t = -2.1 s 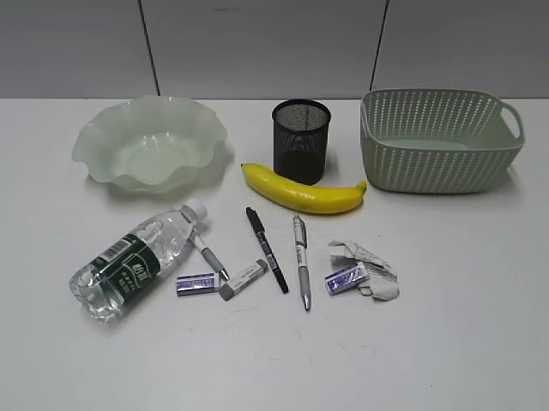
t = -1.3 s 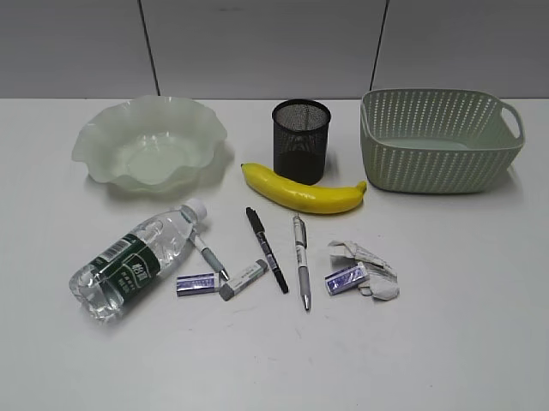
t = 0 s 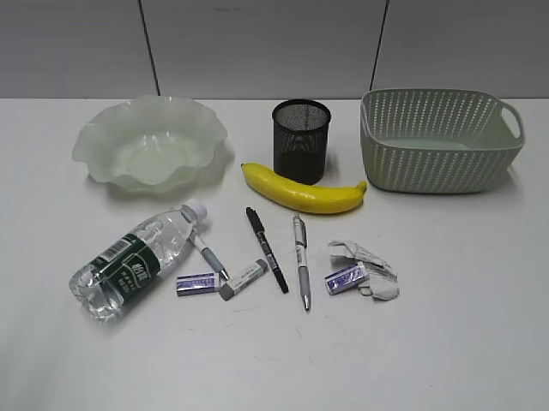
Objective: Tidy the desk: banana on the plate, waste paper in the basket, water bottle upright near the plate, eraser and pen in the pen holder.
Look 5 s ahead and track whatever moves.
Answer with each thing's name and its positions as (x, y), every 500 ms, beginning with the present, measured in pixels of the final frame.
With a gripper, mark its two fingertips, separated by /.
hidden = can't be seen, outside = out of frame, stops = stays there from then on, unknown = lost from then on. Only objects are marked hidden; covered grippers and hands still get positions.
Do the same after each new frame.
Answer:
yellow banana: (302, 193) (302, 193) (302, 193) (302, 193) (302, 193) (300, 194) (298, 192) (298, 168) (279, 85) (175, 73) (132, 107)
robot's left gripper: outside outside (250, 76)/(266, 93) (327, 137)/(343, 166) (336, 166)/(349, 196) (333, 186)/(345, 215) (332, 194)/(341, 213) (335, 176)/(344, 195) (335, 79)/(346, 102) (197, 43)/(215, 57) (177, 100)/(194, 110)

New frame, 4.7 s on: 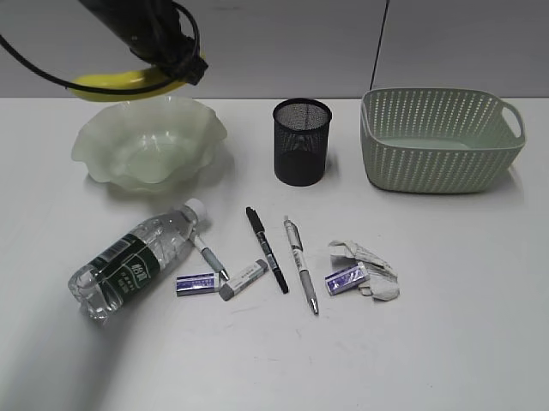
yellow banana: (133, 85) (132, 119) (142, 150) stops
blue and white eraser: (347, 278) (347, 278) (347, 278) (347, 278) (347, 278) (347, 278) (347, 278) (347, 278) (343, 278) (337, 277) (330, 274)
robot's left gripper: (181, 64)/(198, 75) (175, 99)/(194, 110) (140, 61)/(165, 74) outside outside stops
robot's right gripper: outside outside outside outside outside outside (544, 166)/outside (359, 217)/(386, 197) (337, 242)/(362, 224) (341, 264)/(365, 246) (350, 257)/(353, 254)

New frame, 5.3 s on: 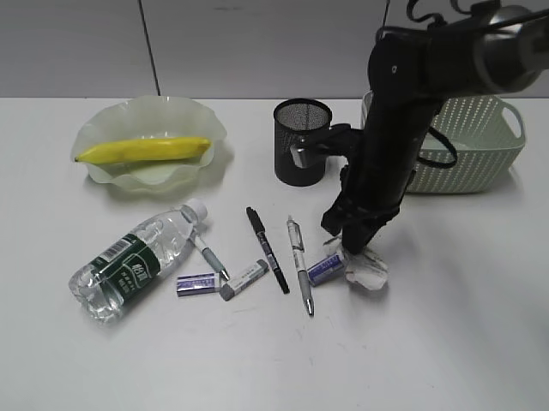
crumpled paper: (359, 263) (408, 149) (427, 118) (418, 138) (415, 144) stops
robot's left gripper: outside outside outside outside outside outside outside outside (142, 200)/(175, 215) (151, 208)/(186, 227) (151, 233)/(183, 252)
robot's right gripper: (353, 251)/(356, 249) (398, 132)/(401, 129) (441, 73)/(447, 71) (431, 100)/(475, 86) (517, 140)/outside outside outside stops

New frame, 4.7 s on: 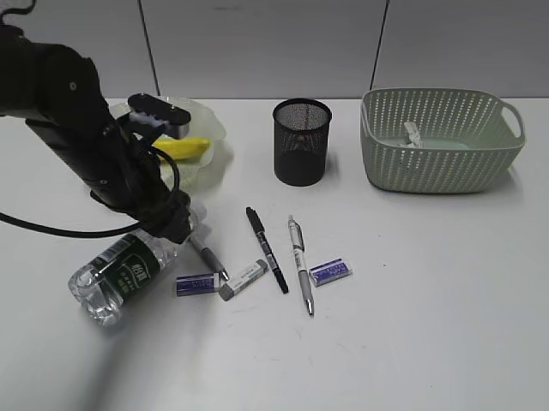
water bottle with green label: (136, 263) (146, 250) (155, 236) (118, 221) (113, 212) (118, 214) stops
robot's left gripper: (147, 216)/(182, 236) (156, 236)/(185, 253) (158, 205)/(190, 222) (100, 188)/(137, 205) (95, 189)/(134, 204) (106, 196)/(144, 208) (95, 196)/(142, 207) (41, 188)/(92, 203) outside outside outside
robot's right gripper: outside outside outside outside outside outside outside outside outside outside (505, 194)/(541, 180)

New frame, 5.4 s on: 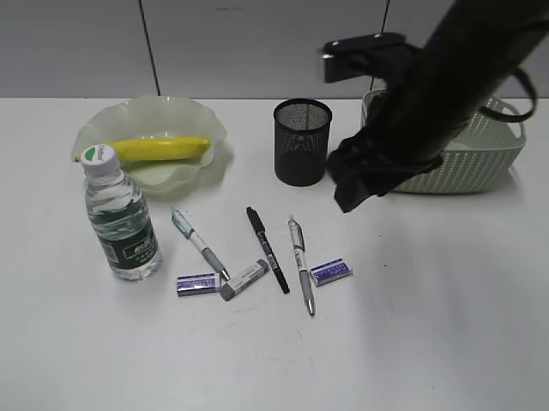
white and gray pen: (301, 265) (301, 265) (301, 265) (315, 264) (287, 125) (290, 112) (293, 100) (295, 101) (294, 121) stops
blue and white eraser: (331, 272) (331, 272) (331, 272) (362, 263) stops
robot's right gripper: (347, 201)/(377, 188) (288, 220)/(317, 210) (291, 248)/(319, 238) (300, 249)/(309, 246) (274, 111)/(285, 109) (277, 29)/(287, 26) (290, 54)/(299, 52) (290, 84)/(301, 82) (300, 84)/(333, 76) (385, 105)/(422, 90) outside

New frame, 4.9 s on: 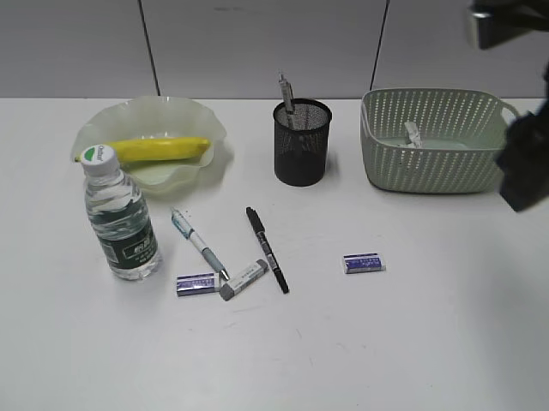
black marker pen: (267, 249) (267, 249) (267, 249) (267, 249) (267, 249) (267, 249) (267, 249) (267, 249) (265, 248) (302, 168) (315, 69)
robot's left gripper: outside outside outside outside (171, 189)/(204, 176) (267, 196)/(299, 184) (258, 224)/(288, 217) (254, 239)/(277, 234) (261, 234)/(267, 233) (303, 156)/(309, 155) (313, 32)/(319, 30)
robot's right gripper: (512, 193)/outside outside stops

